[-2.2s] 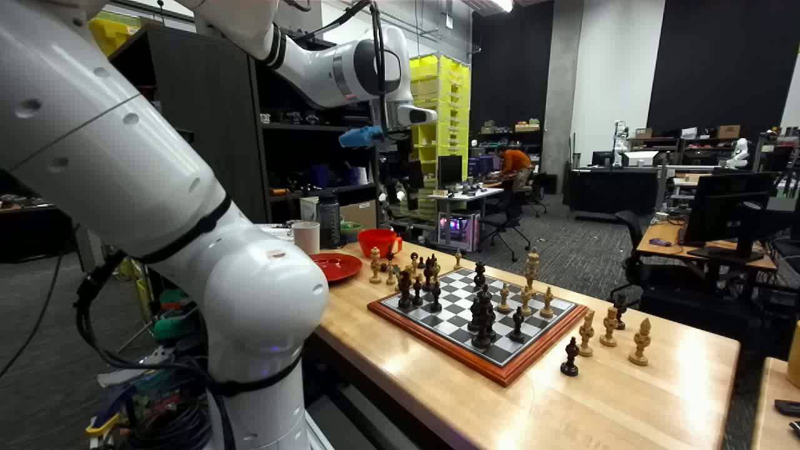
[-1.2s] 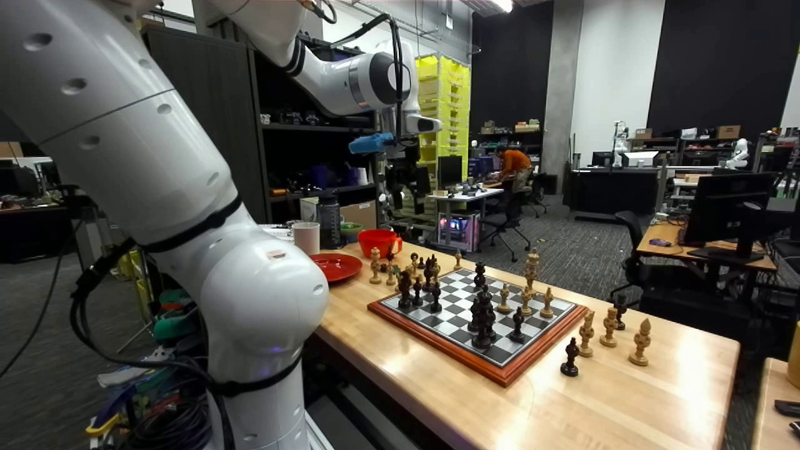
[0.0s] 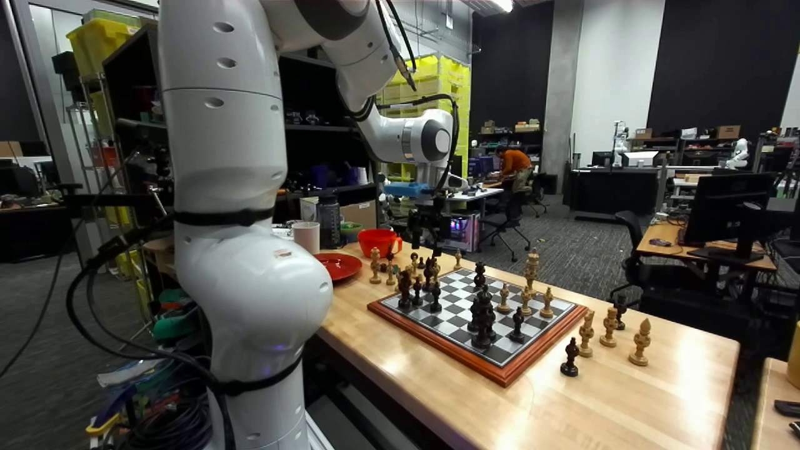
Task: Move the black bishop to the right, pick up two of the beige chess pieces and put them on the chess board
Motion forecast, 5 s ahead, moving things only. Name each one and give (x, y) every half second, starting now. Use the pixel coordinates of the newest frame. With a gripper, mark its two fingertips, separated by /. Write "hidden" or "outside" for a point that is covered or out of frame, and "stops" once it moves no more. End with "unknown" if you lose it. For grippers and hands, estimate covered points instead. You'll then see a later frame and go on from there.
black bishop: (429, 274) (429, 274) (429, 274) (430, 270) (445, 259) (461, 259) (466, 275) (459, 286) (456, 296) stops
gripper: (436, 257)/(416, 250) (438, 265)/(419, 257) (432, 267)/(424, 264) (429, 266)/(426, 264) (442, 247)/(438, 246) (469, 242)/(464, 241) (467, 261)/(463, 261) (457, 274)/(453, 272) (458, 285)/(454, 283) (457, 274)/(442, 268) (421, 231)/(396, 226)

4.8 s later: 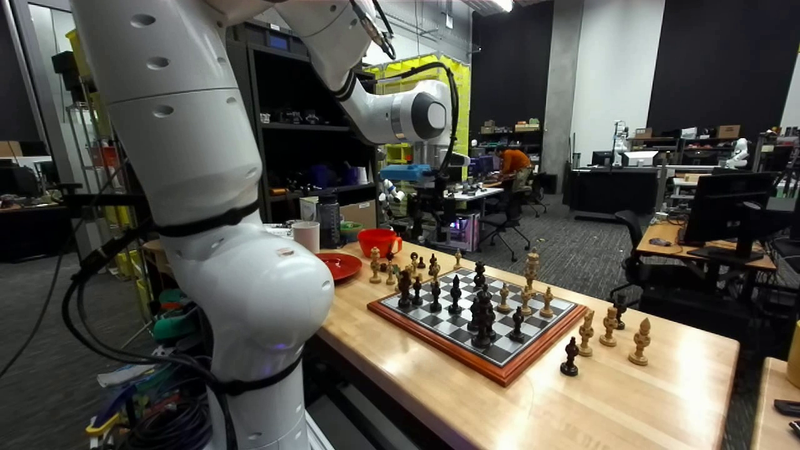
tall beige chess piece: (375, 265) (375, 265) (375, 265) (375, 265) (375, 265) (375, 265) (375, 265) (375, 265) (374, 265) (377, 249) (414, 218)
gripper: (441, 244)/(419, 238) (395, 228)/(369, 224) (373, 234)/(346, 231) (380, 240)/(354, 236) (387, 241)/(362, 238) (388, 243)/(363, 239) (388, 249)/(363, 245) (387, 254)/(364, 251) (378, 258)/(369, 256) (378, 244)/(370, 243) (409, 209)/(400, 208)

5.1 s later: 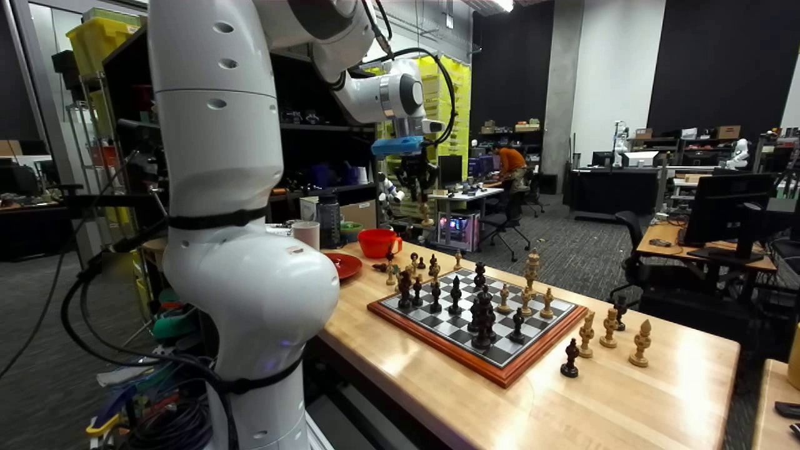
tall beige chess piece: (426, 209) (434, 225) (442, 242) (450, 258) (452, 262) (454, 267) stops
gripper: (424, 202)/(416, 202) (463, 207)/(455, 207) (458, 220)/(451, 220) (449, 243)/(441, 242) (448, 258)/(442, 256) (453, 266)/(445, 262) (457, 249)/(439, 242) (434, 224)/(412, 218) (412, 226)/(387, 221) (405, 242)/(378, 238) (404, 255)/(375, 250)

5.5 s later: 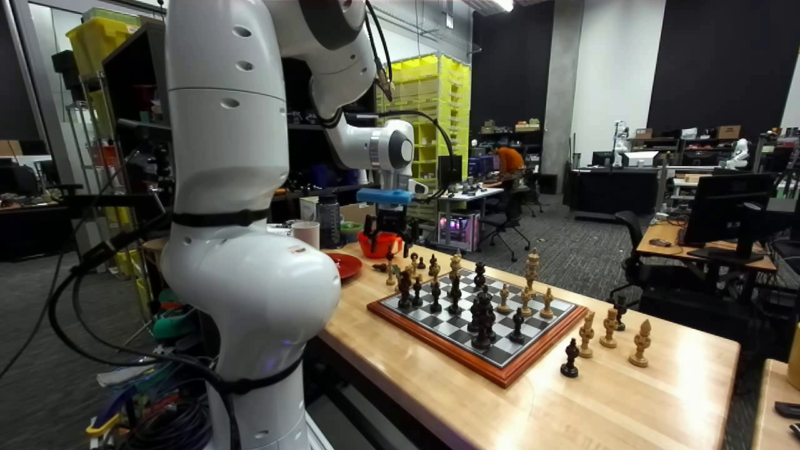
small beige chess piece: (399, 279) (399, 279) (399, 279) (401, 278) (413, 262) (426, 246) (439, 237) (448, 246) (448, 258) (449, 271) (451, 275)
gripper: (405, 258)/(375, 253) (405, 268)/(377, 264) (405, 273)/(382, 269) (399, 274)/(392, 272) (407, 265)/(402, 264) (420, 235)/(415, 235) (442, 232)/(436, 232) (449, 238)/(444, 238) (449, 252)/(444, 252) (450, 265)/(445, 265) (456, 266)/(450, 265)

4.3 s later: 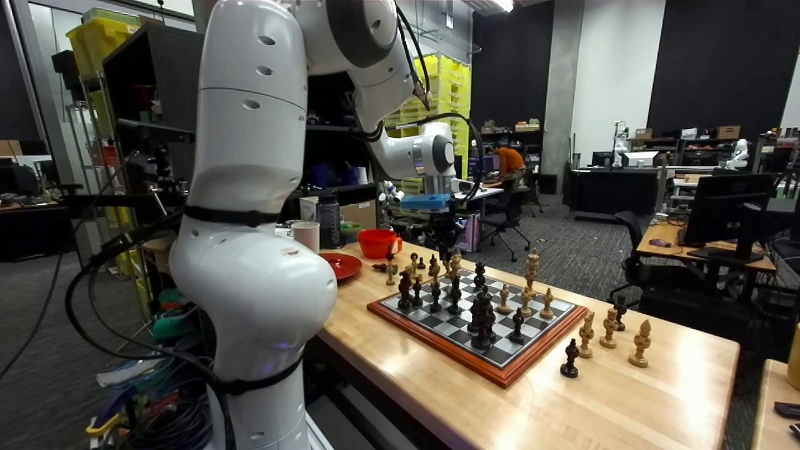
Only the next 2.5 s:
gripper: (448, 260)/(444, 259) (453, 266)/(449, 265) (459, 265)/(447, 262) (459, 250)/(435, 246) (436, 230)/(410, 229) unknown

